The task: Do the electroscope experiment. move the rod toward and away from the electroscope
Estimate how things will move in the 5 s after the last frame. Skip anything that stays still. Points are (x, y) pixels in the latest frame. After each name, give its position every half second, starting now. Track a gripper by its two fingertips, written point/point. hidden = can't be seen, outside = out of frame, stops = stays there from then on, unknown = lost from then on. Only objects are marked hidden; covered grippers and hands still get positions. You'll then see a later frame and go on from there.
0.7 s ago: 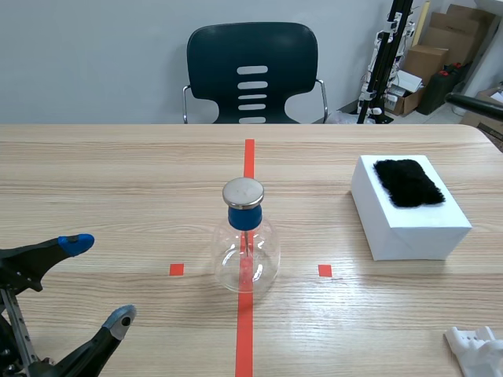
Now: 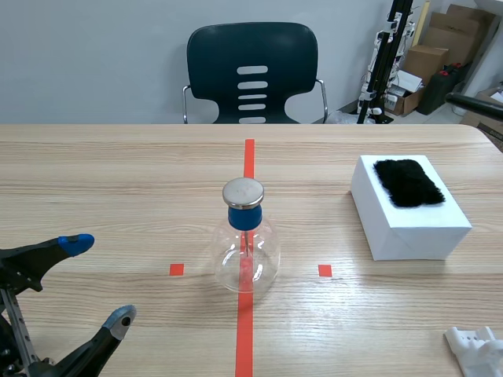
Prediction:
black rubber rod: (476, 105) (441, 87) (406, 69) (375, 80) (367, 106) (368, 110) (370, 106) (400, 84) (454, 81) (487, 88) (499, 73)
right gripper: outside outside outside (433, 49)/(430, 68) (411, 76)/(410, 93) (410, 80)/(410, 97) (417, 78)/(415, 96) (420, 77)/(418, 95) outside outside outside

